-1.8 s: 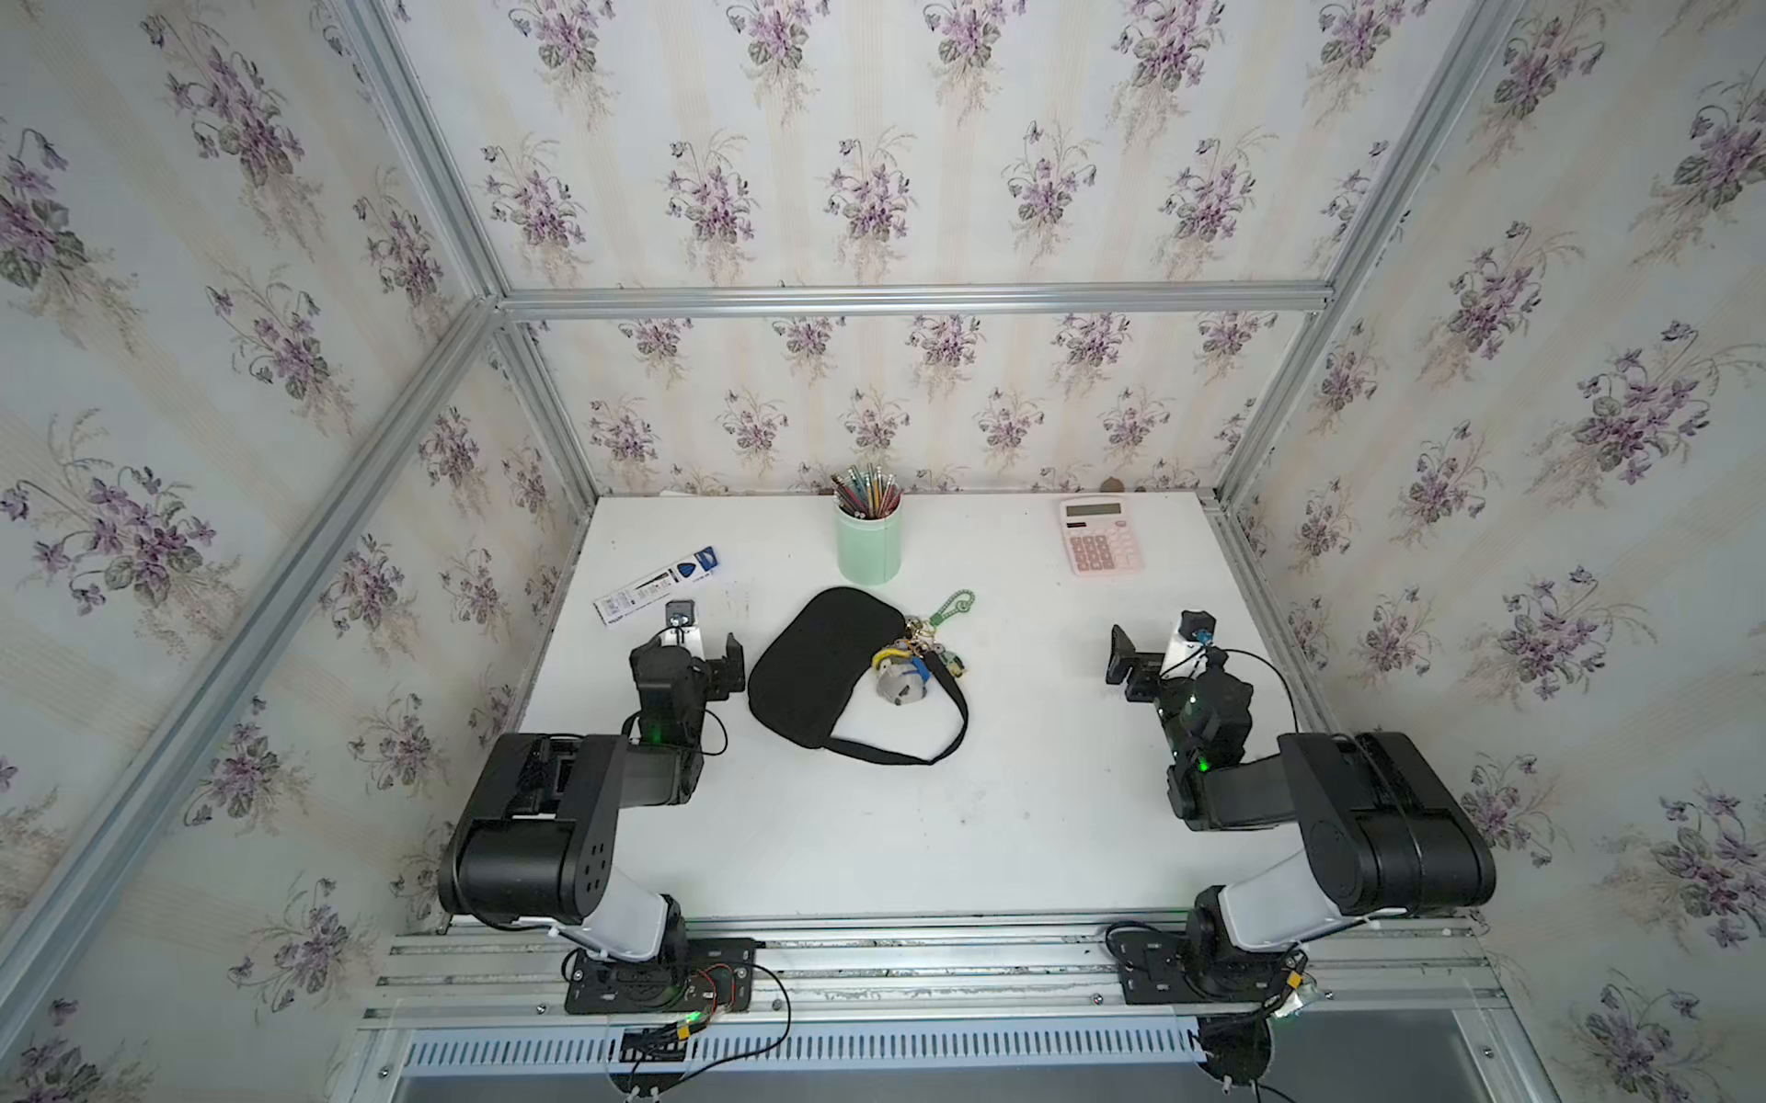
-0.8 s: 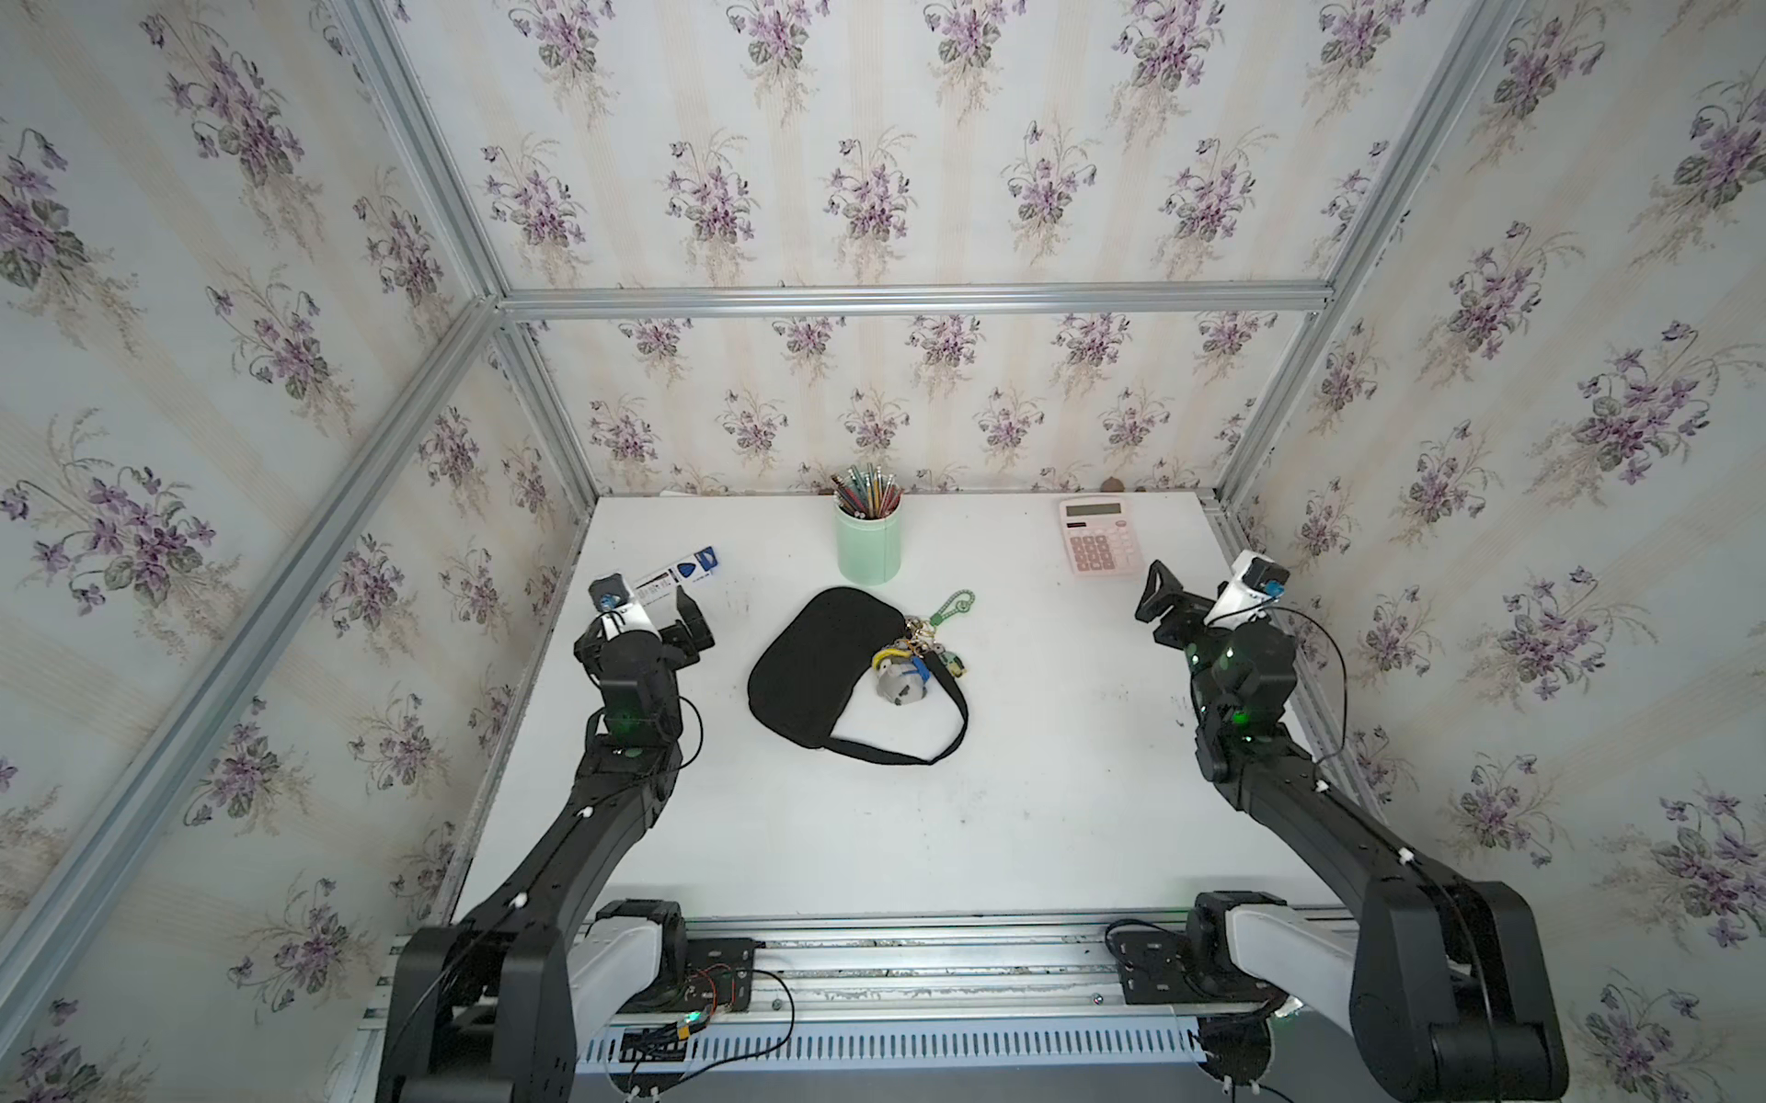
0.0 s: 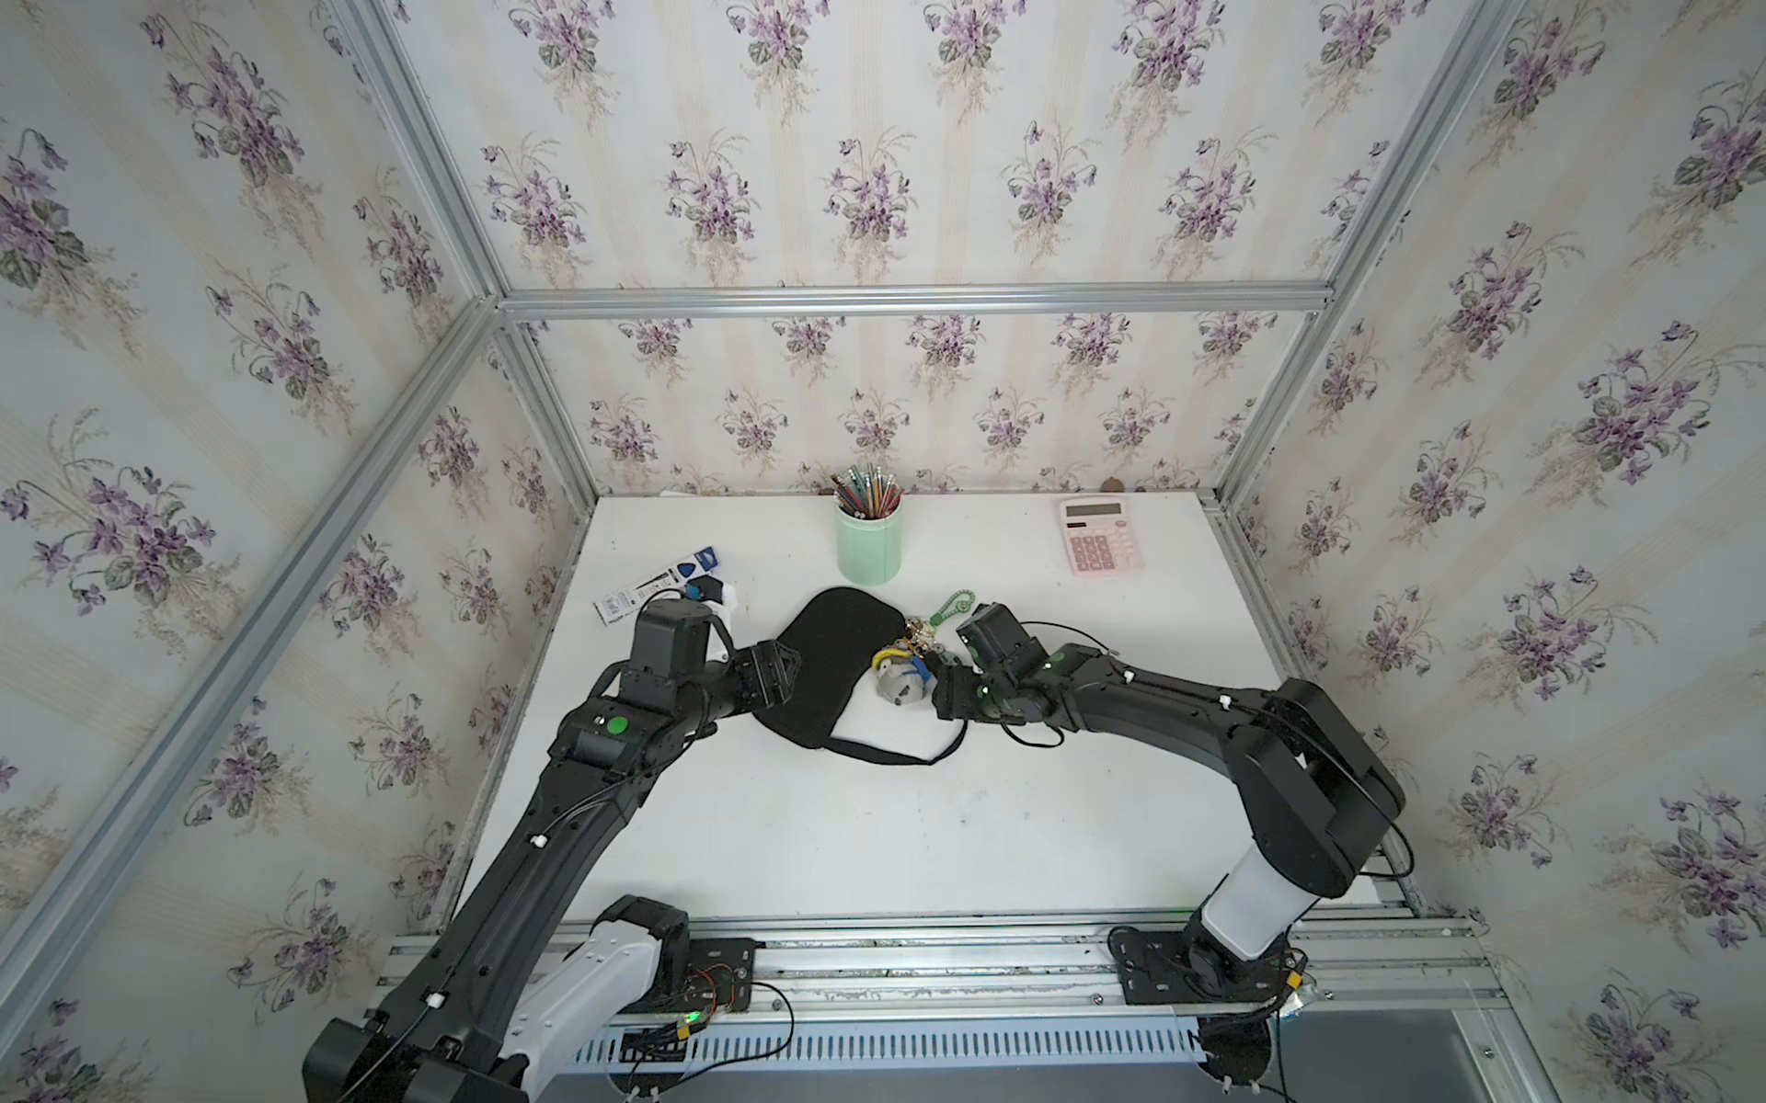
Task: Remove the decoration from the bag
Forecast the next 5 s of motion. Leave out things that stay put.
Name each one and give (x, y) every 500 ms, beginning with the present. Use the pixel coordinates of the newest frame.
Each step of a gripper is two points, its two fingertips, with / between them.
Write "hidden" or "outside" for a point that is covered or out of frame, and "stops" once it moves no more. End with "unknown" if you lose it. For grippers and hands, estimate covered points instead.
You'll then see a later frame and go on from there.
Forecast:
black shoulder bag: (836, 670) (836, 670) (836, 667) (876, 675) (954, 685) (981, 663) (990, 672) (967, 708) (919, 708) (888, 692) (935, 767)
plush charm with yellow hat: (900, 673) (900, 673) (900, 673) (955, 641) (972, 611) (930, 598) (922, 610) (931, 616) (935, 610) (938, 609) (977, 656)
green keychain with gold clasp: (941, 629) (941, 629) (941, 623) (949, 651) (934, 650) (879, 674) (868, 700) (872, 667) (881, 636) (883, 609) (938, 684)
robot's left gripper: (749, 670)/(797, 659) (794, 686)/(841, 688) (805, 681)/(849, 686) (811, 661)/(850, 672) (833, 579)/(871, 594) (891, 541)/(919, 573) (915, 552)/(921, 560) (919, 551)/(921, 554) (912, 523)/(915, 525) (923, 524)/(925, 527) (944, 539)/(944, 542)
robot's right gripper: (936, 697)/(982, 701) (949, 709)/(973, 711) (963, 704)/(966, 704) (959, 601)/(962, 601) (965, 519)/(969, 517) (960, 513)/(963, 510) (942, 530)/(945, 527) (943, 548)/(945, 545) (953, 583)/(967, 560) (997, 568)/(1009, 548) (986, 587)/(993, 556)

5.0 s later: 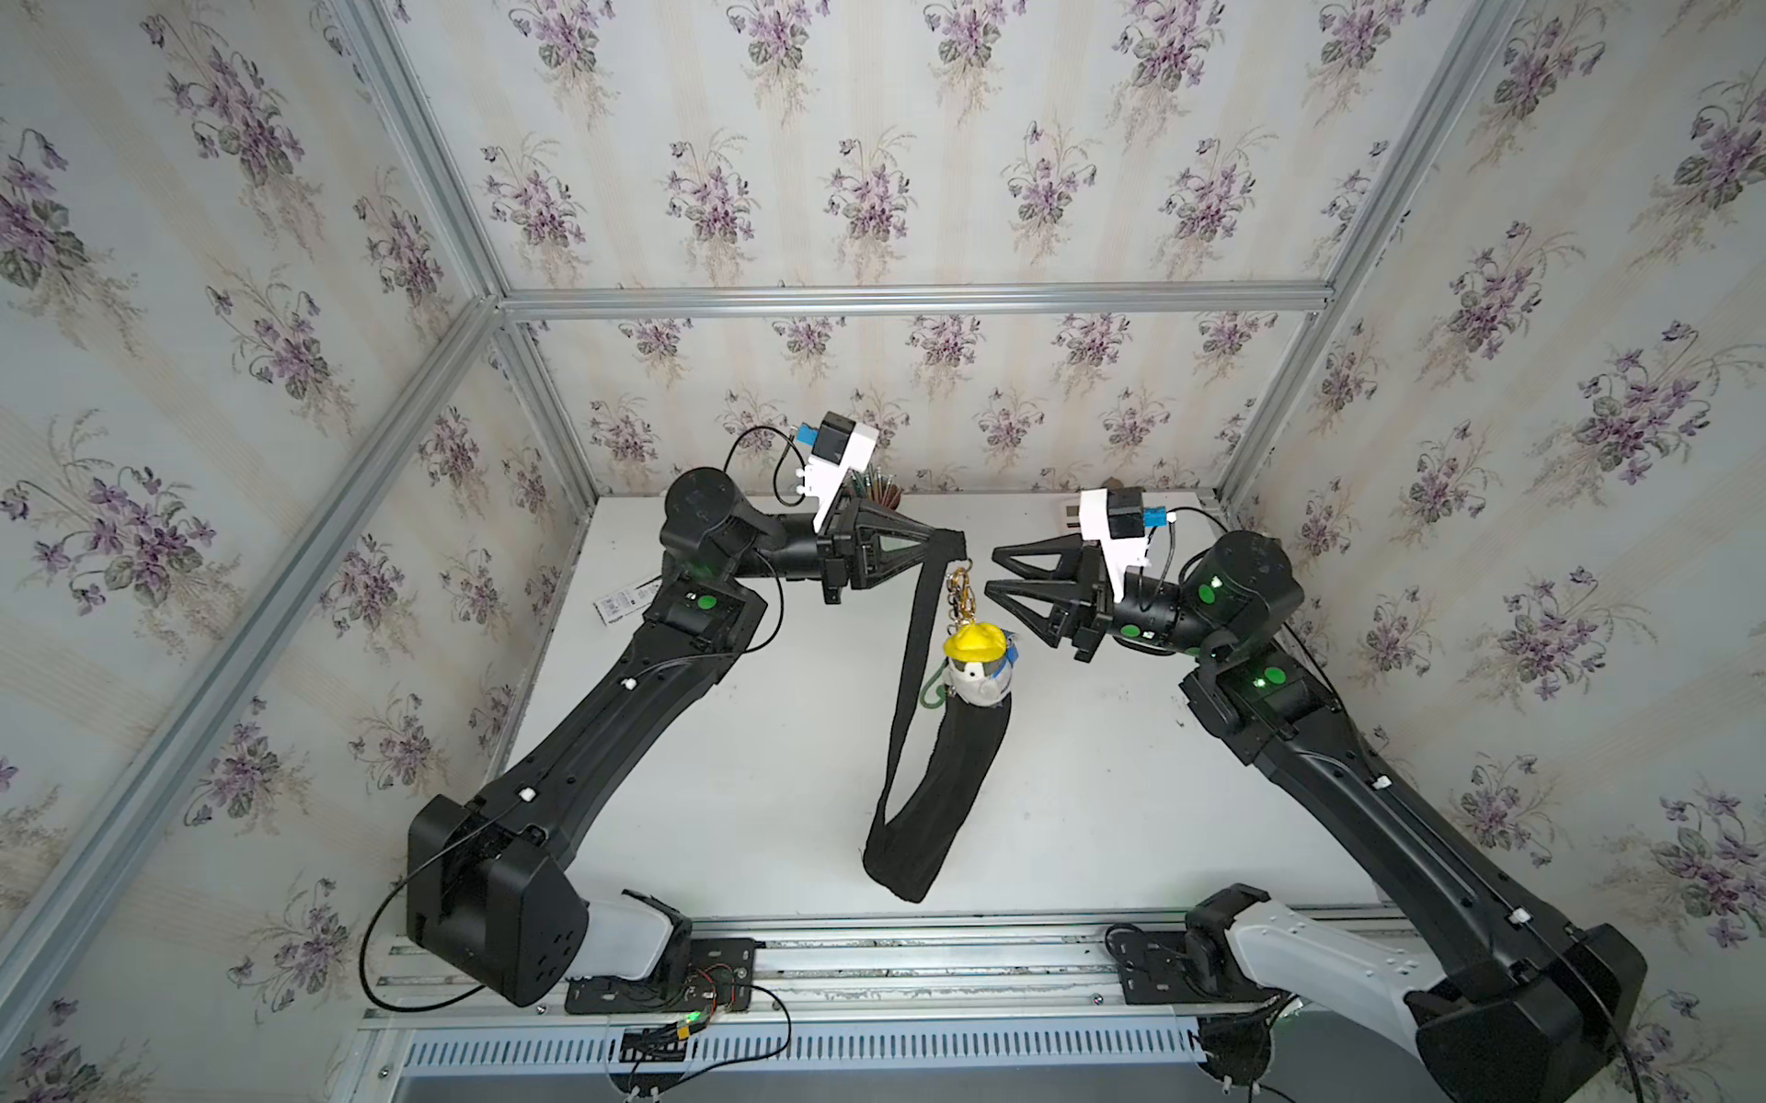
black shoulder bag: (935, 767) (887, 728) (911, 755) (910, 757) (911, 749) (941, 749) (968, 749) (970, 750) (979, 761) (964, 766) (948, 777)
plush charm with yellow hat: (977, 656) (956, 647) (972, 659) (966, 668) (968, 681) (977, 684) (975, 671) (975, 677) (980, 689) (966, 696) (959, 699)
green keychain with gold clasp: (938, 684) (924, 661) (933, 674) (909, 676) (913, 685) (922, 700) (908, 718) (916, 739) (931, 753) (915, 755) (900, 756)
robot's left gripper: (944, 539)/(944, 542) (944, 549)/(944, 552) (944, 556)/(943, 559) (945, 562)/(945, 565) (936, 568)/(936, 572) (893, 547)/(907, 592) (943, 571)/(957, 636) (961, 607)/(962, 611) (956, 616)/(957, 622) (940, 613)/(940, 618) (932, 636)/(931, 642)
robot's right gripper: (986, 587)/(993, 556) (965, 575)/(968, 553) (959, 577)/(960, 565) (954, 595)/(954, 593) (963, 598)/(963, 594) (973, 594)/(973, 590) (961, 604)/(962, 600) (964, 609)/(964, 606) (973, 621)/(973, 617) (985, 649)/(989, 616) (976, 677)/(974, 631)

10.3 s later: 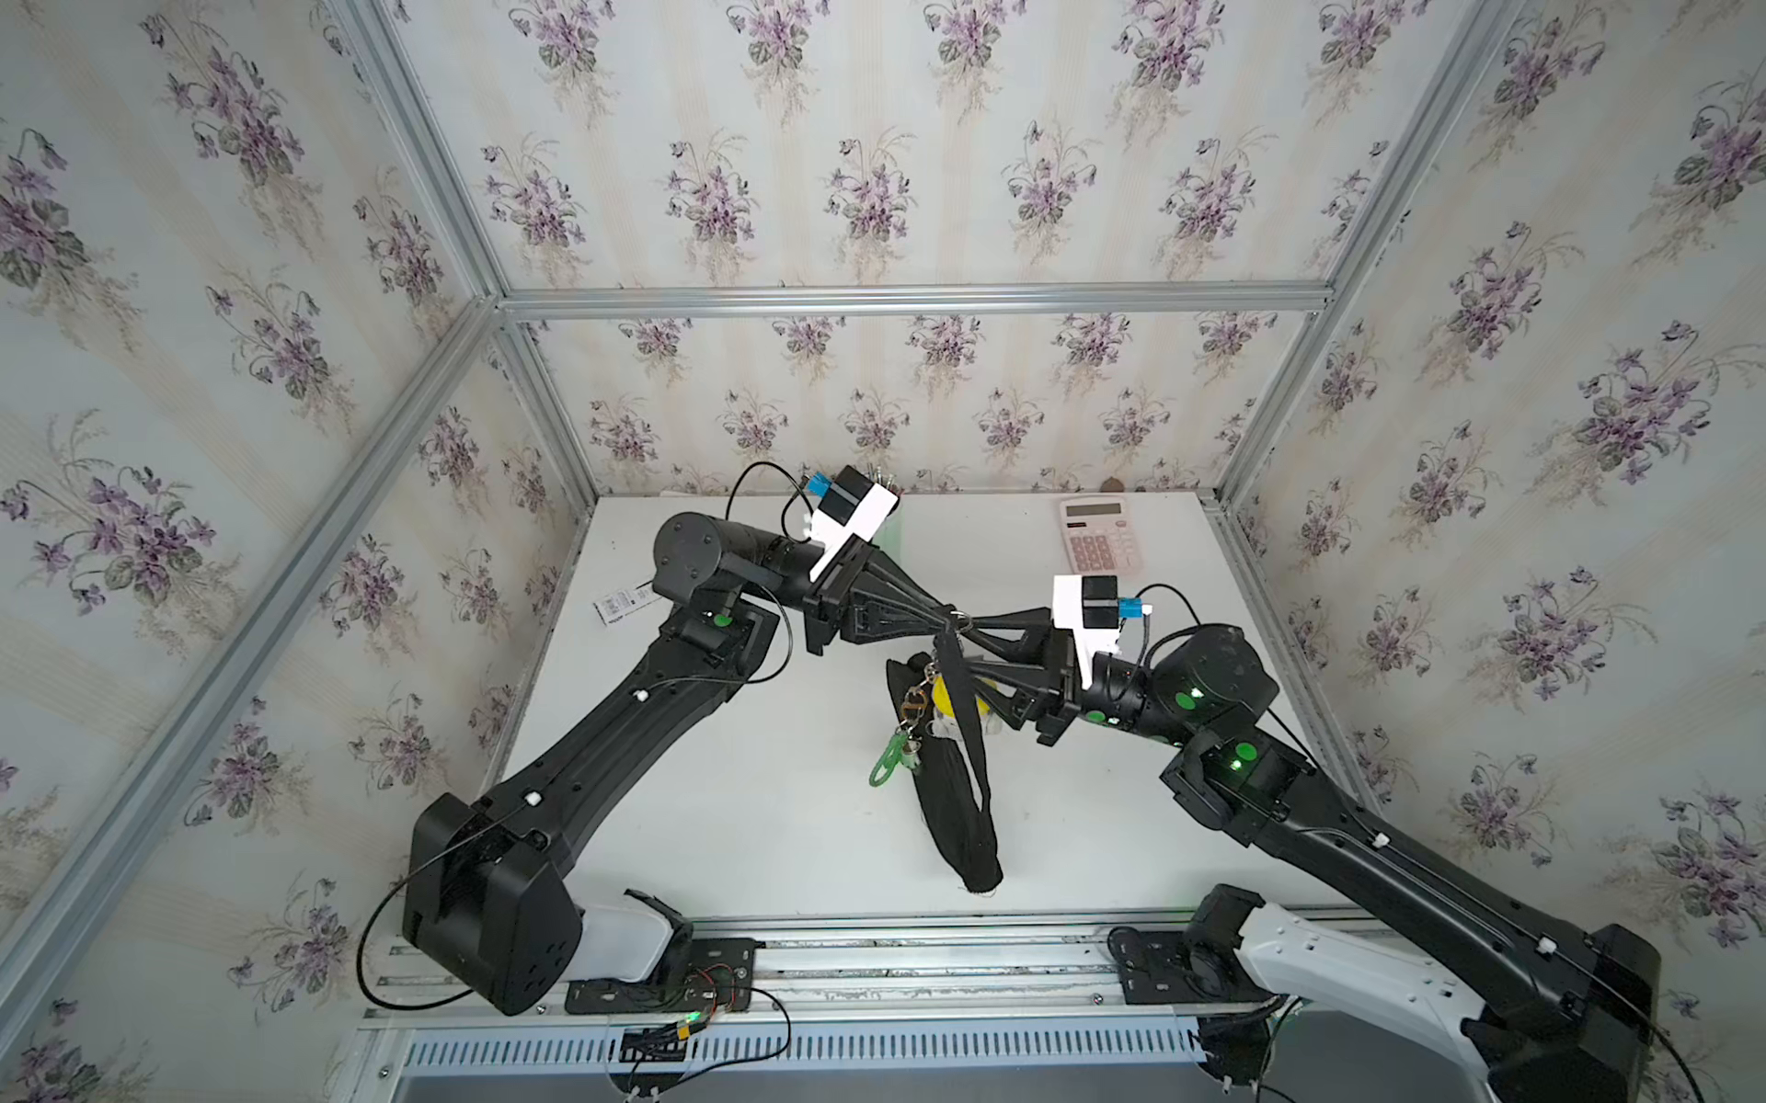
plush charm with yellow hat: (963, 695) (968, 692) (978, 685) (984, 677) (991, 667) (989, 651) (996, 633) (1017, 636) (1038, 640) (1032, 623) (1027, 606)
robot's left gripper: (947, 619)/(945, 625) (947, 621)/(944, 626) (947, 623)/(944, 628) (945, 619)/(943, 625) (958, 627)/(956, 632) (957, 632)/(955, 638) (949, 641)/(948, 647) (914, 644)/(914, 650) stops
robot's right gripper: (950, 664)/(957, 626) (952, 651)/(954, 637) (957, 647)/(959, 640) (972, 634)/(974, 628) (976, 625)/(978, 619) (979, 613)/(982, 608) (976, 589)/(980, 586) (1002, 595)/(1006, 595) (1032, 604)/(1036, 605) stops

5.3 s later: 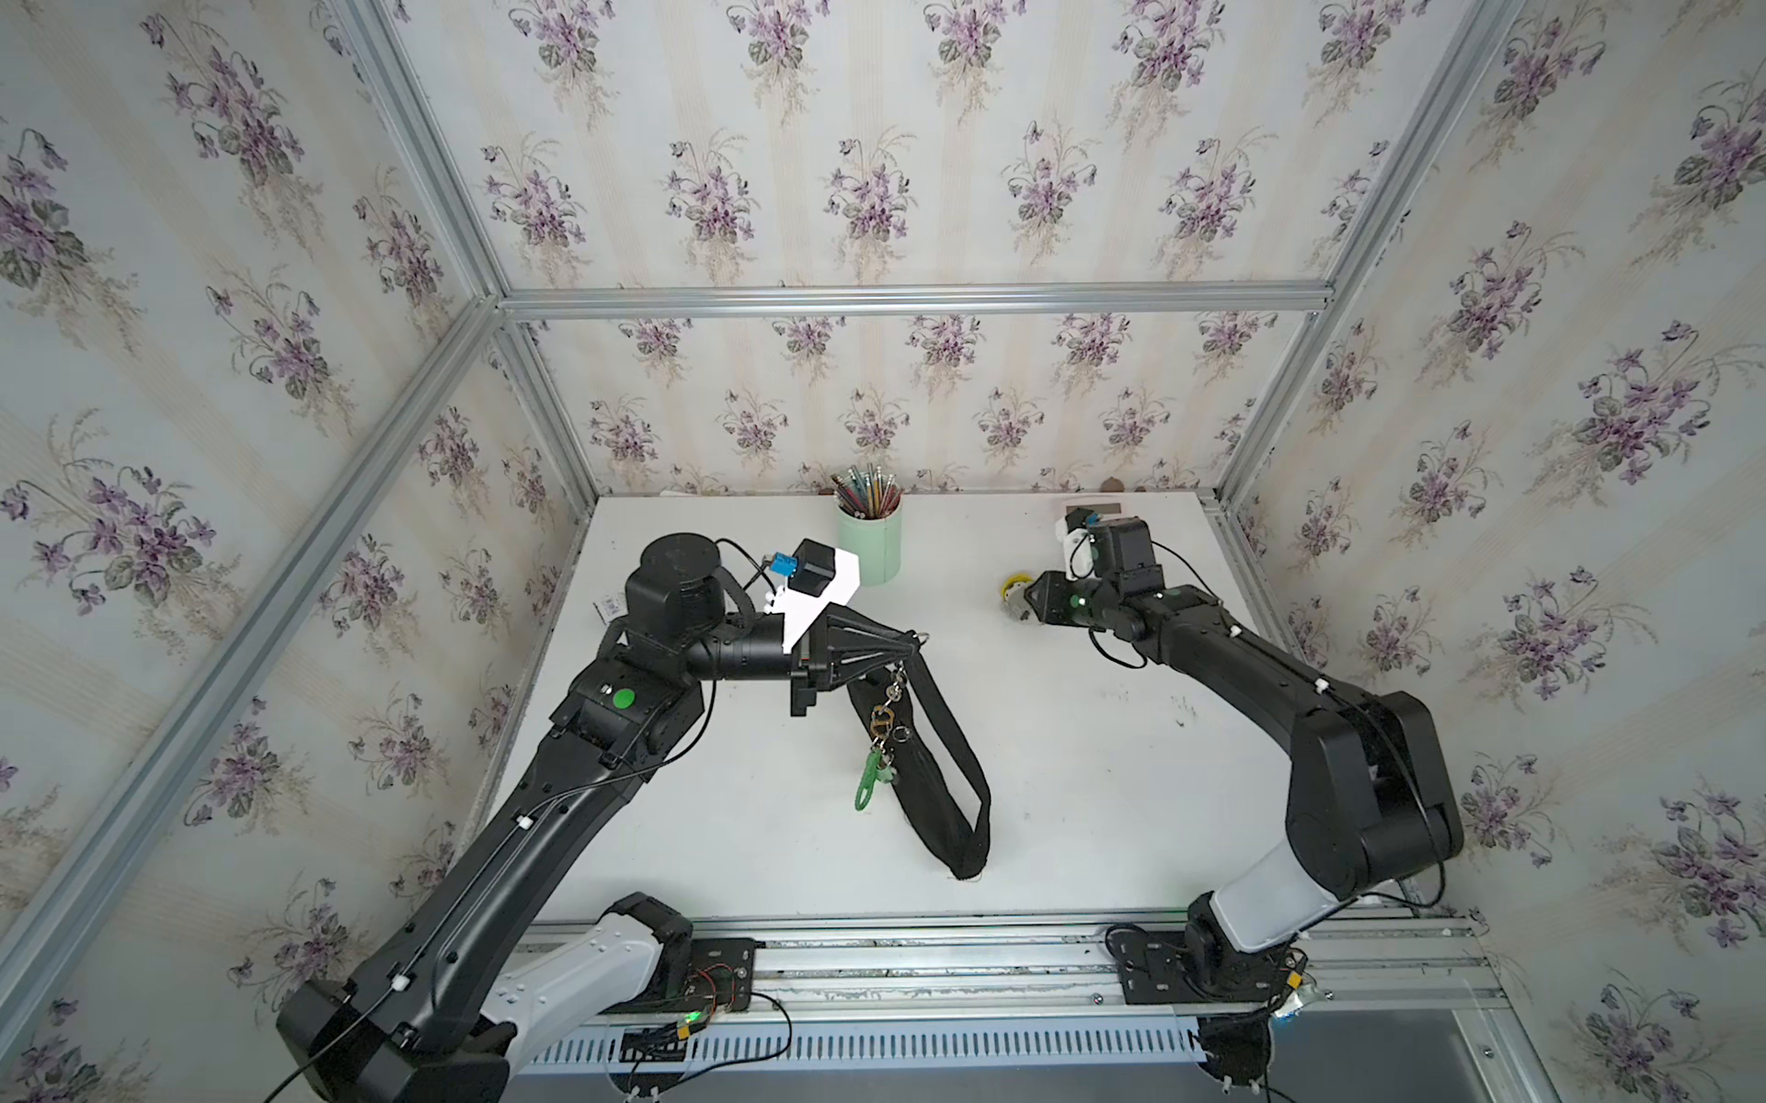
black shoulder bag: (927, 767) (927, 715) (929, 681) (932, 684) (933, 682) (950, 697) (951, 747) (966, 744) (993, 739) (1021, 734) (1035, 739)
green keychain with gold clasp: (878, 758) (887, 711) (904, 696) (901, 695) (926, 710) (939, 732) (945, 772) (936, 765) (926, 742) (915, 719) (938, 703)
robot's left gripper: (908, 642)/(909, 648) (905, 587)/(907, 593) (918, 550)/(922, 554) (926, 554)/(929, 558) (943, 573)/(945, 578) (958, 604)/(959, 610) (965, 630)/(964, 636) (962, 613)/(962, 618) (938, 589)/(956, 623) (919, 621)/(942, 658) (935, 639)/(952, 672)
robot's right gripper: (1026, 593)/(1041, 595) (1005, 575)/(1021, 563) (959, 598)/(969, 565) (922, 639)/(927, 601) (923, 648)/(927, 618) (938, 676)/(939, 643) (955, 690)/(954, 659) (961, 670)/(961, 667) (972, 621)/(973, 618) (981, 598)/(981, 596) (988, 588)/(988, 586)

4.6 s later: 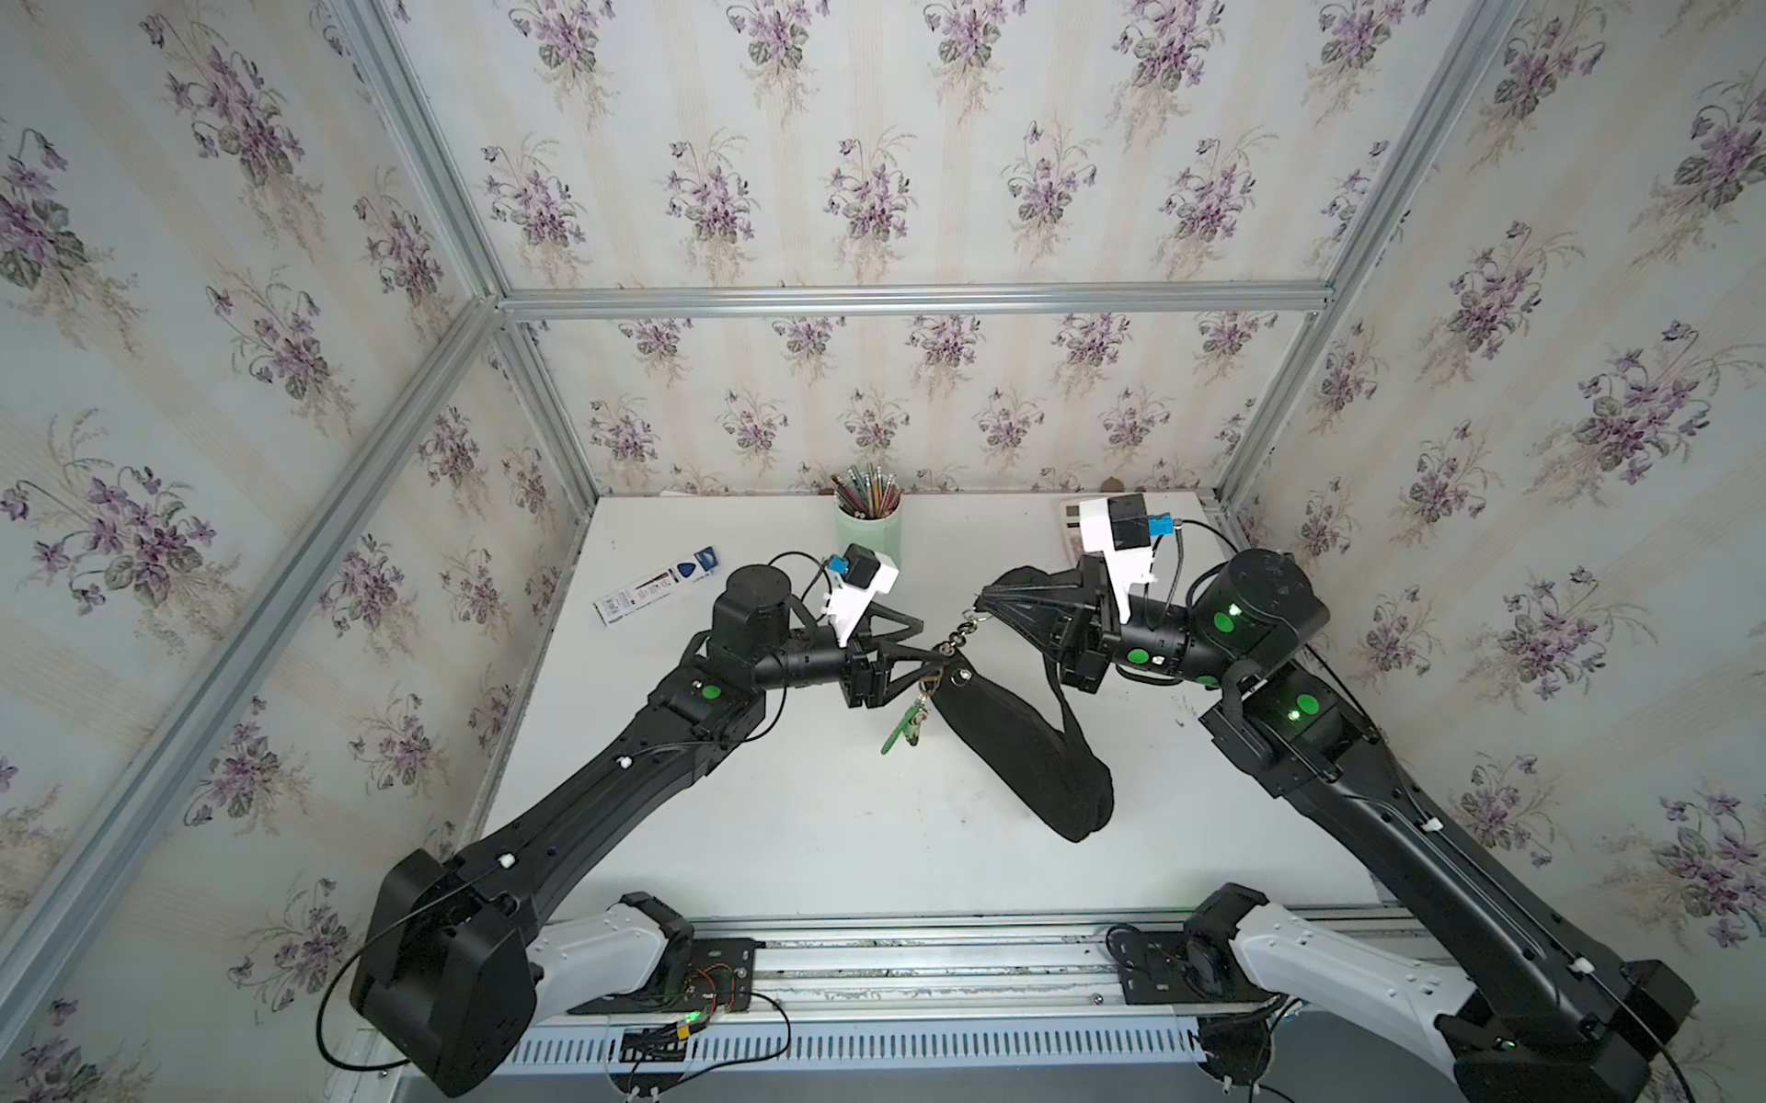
black shoulder bag: (1027, 733) (1037, 740) (1046, 742) (1029, 732) (997, 672) (1003, 725) (994, 710) (995, 734) (998, 740) (1006, 732) (1015, 747)
green keychain with gold clasp: (913, 714) (941, 706) (950, 718) (941, 706) (927, 690) (922, 697) (919, 705) stops
robot's left gripper: (924, 628)/(943, 661) (935, 637)/(953, 669) (951, 639)/(972, 679) (958, 643)/(960, 645) (950, 618)/(952, 620) (952, 631)/(953, 633) (955, 644)/(955, 646) (956, 650)/(957, 652) (956, 652)/(956, 654) (953, 649)/(952, 674) (936, 639)/(943, 690)
robot's right gripper: (983, 596)/(983, 594) (988, 587)/(989, 585) (991, 586)/(991, 583) (996, 585)/(996, 583) (1031, 593)/(1037, 589) (1016, 635)/(1020, 606) (982, 653)/(979, 624) (959, 655)/(957, 637) stops

